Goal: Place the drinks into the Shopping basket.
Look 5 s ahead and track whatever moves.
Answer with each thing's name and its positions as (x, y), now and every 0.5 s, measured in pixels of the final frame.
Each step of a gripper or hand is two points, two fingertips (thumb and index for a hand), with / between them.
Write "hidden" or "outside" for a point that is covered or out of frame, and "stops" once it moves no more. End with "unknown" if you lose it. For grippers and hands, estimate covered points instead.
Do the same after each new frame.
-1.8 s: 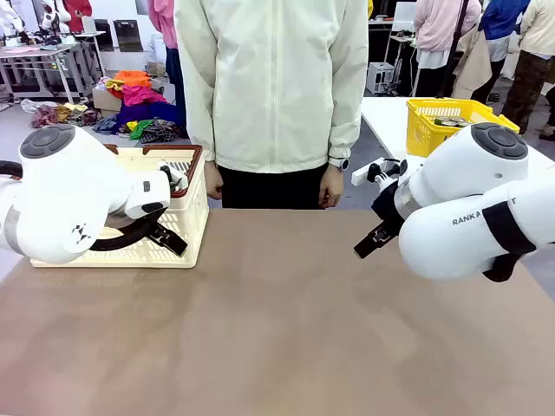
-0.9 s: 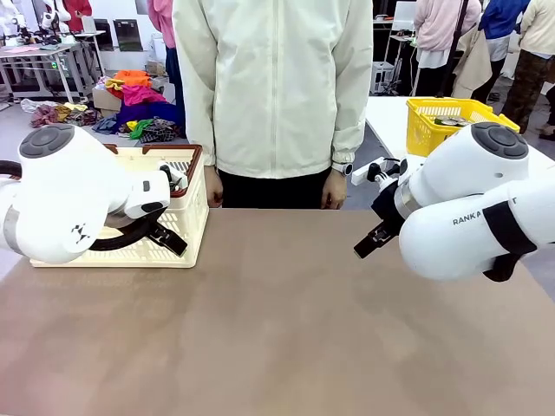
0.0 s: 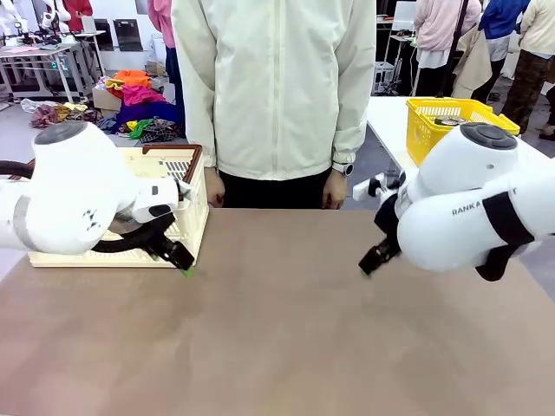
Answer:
green and white soda can: (436, 139) (436, 139) (436, 139) (436, 139) (436, 139) (436, 139) (434, 115) (422, 136) (416, 188) (416, 235) (416, 253)
hand on the left: (223, 204)/(218, 207) (223, 203)/(219, 207) (225, 203)/(220, 207) (243, 204)/(238, 207) (262, 205)/(256, 208) (281, 205)/(274, 208) (260, 205)/(254, 207) (236, 203)/(231, 207) (226, 199)/(221, 203) (226, 193)/(220, 197) (230, 195)/(225, 199)
hand on the right: (324, 206)/(330, 210) (325, 206)/(331, 210) (324, 205)/(330, 209) (360, 175)/(367, 175) (396, 144)/(405, 142) (432, 114)/(443, 108) (432, 106)/(446, 99) (416, 125)/(438, 125) (402, 161)/(425, 167) (397, 188)/(413, 194) (364, 202)/(372, 207)
robot's left gripper: (184, 261)/(156, 244) (192, 258)/(164, 267) (20, 115)/(26, 162) outside outside stops
robot's right gripper: (390, 241)/(362, 260) (394, 272)/(365, 265) (531, 189)/(540, 143) outside outside stops

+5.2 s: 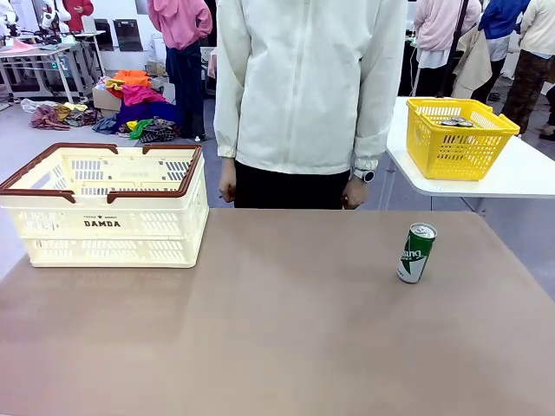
green and white soda can: (416, 253) (416, 253) (416, 253) (416, 253) (416, 253) (416, 253) (413, 254) (412, 254) (416, 241) (377, 207) (330, 237)
hand on the right: (343, 205)/(349, 208) (349, 210)/(356, 214) (354, 210)/(360, 214) (346, 204)/(351, 207) (338, 197)/(344, 201) (335, 196)/(341, 201) (330, 198)/(336, 202) stops
robot's right gripper: outside (486, 184)/(460, 157) (458, 199)/(419, 195) (472, 210)/(428, 206) (456, 232)/(414, 228) (445, 247)/(404, 243) (434, 251)/(402, 249) (430, 253)/(406, 252) (433, 243)/(409, 242) (401, 201)/(379, 206) (286, 239)/(274, 252)

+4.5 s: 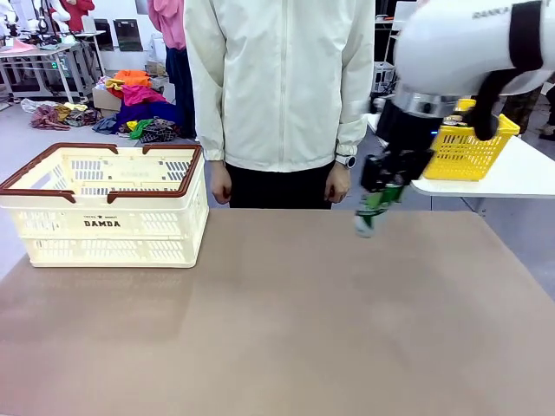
green and white soda can: (377, 207) (330, 237) (283, 267) (245, 291) stops
blue drink can: (450, 140) hidden hidden hidden (450, 140) (451, 123) (453, 95) (454, 68) (415, 115) (360, 196) (322, 287)
hand on the left: (229, 199)/(224, 204) outside outside outside (263, 205)/(257, 209) (260, 205)/(254, 209) (256, 205)/(250, 208) (252, 205)/(246, 208) (241, 198)/(234, 202) (227, 188)/(221, 192) (224, 172)/(218, 176)
hand on the right: (326, 198)/(331, 202) (326, 199)/(332, 203) (327, 200)/(333, 204) (337, 190)/(343, 193) (386, 135)/(395, 138) (415, 99)/(427, 99) (431, 75)/(445, 72) (447, 52)/(464, 44) (408, 102)/(432, 104) (346, 189)/(378, 201) (305, 289)/(345, 304)
robot's left gripper: outside outside outside outside outside outside outside outside outside (56, 137)/(51, 174) (167, 175)/(138, 187)
robot's right gripper: (401, 201)/(379, 206) (286, 239)/(274, 252) (255, 270)/(247, 288) (260, 274)/(250, 294) (270, 230)/(252, 253) (421, 146)/(400, 130) outside outside outside stops

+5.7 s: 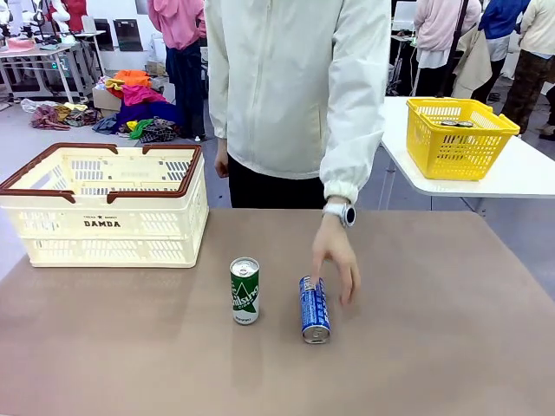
green and white soda can: (245, 291) (245, 291) (245, 291) (245, 291) (245, 291) (245, 291) (245, 291) (245, 291) (245, 291) (244, 292) (242, 273)
hand on the left: (228, 173)/(222, 178) (240, 190)/(234, 194) (248, 203)/(242, 206) outside (242, 196)/(238, 200) outside outside outside outside outside outside
hand on the right: (314, 286)/(344, 304) (333, 240)/(350, 250) (347, 204)/(354, 207) (355, 208)/(362, 212) (356, 209)/(364, 214) (351, 206)/(358, 210) (345, 204)/(352, 208) (339, 205)/(345, 208) (334, 203)/(340, 206) stops
robot's left gripper: outside (36, 143)/(23, 177) (172, 196)/(138, 202) (238, 271)/(197, 260) (243, 271)/(202, 260) (258, 270)/(212, 266) (269, 262)/(223, 263) (270, 283)/(224, 282) (266, 289)/(220, 288) (260, 293)/(229, 292) (260, 294)/(232, 293)

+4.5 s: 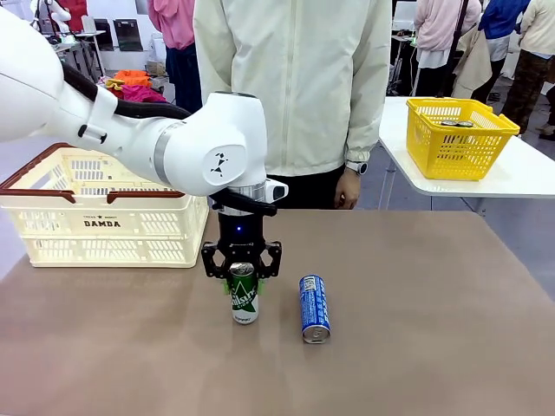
green and white soda can: (244, 292) (242, 273) (227, 238) (163, 142) (149, 147) (148, 171) (149, 179) (151, 205) (153, 214) (153, 221) (153, 221)
robot's left gripper: (260, 293)/(229, 292) (260, 294)/(232, 293) (250, 246)/(222, 245) (174, 118)/(146, 119) (157, 158)/(134, 158) (158, 174)/(134, 173) (159, 185)/(136, 184) (158, 205)/(137, 204) (162, 207)/(140, 207) (169, 192)/(134, 192) (137, 133)/(108, 144)

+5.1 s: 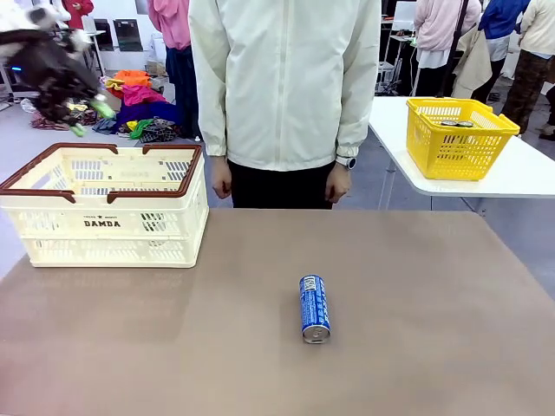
blue drink can: (443, 144) (443, 144) (443, 144) (443, 144) (443, 144) (443, 144) (443, 144) (441, 136) (435, 99) (353, 179) (371, 245)
hand on the left: (229, 193)/(224, 198) (228, 193)/(223, 198) (227, 192)/(222, 198) (230, 193)/(225, 198) (234, 190)/(230, 194) (254, 199)/(248, 203) (267, 202)/(260, 205) (270, 204)/(263, 207) (249, 200)/(244, 205) outside outside
hand on the right: (326, 198)/(332, 202) (325, 197)/(331, 201) (324, 195)/(330, 200) (324, 192)/(330, 195) (328, 190)/(334, 193) (354, 157)/(362, 159) (409, 137)/(421, 136) (439, 124)/(453, 117) (425, 93)/(448, 90) (344, 170)/(365, 177) (359, 230)/(389, 244)
robot's left gripper: (116, 121)/(92, 136) outside outside outside outside outside (41, 147)/(44, 173) (161, 212)/(143, 222) (153, 200)/(137, 212) (245, 226)/(209, 230) (174, 155)/(142, 168)

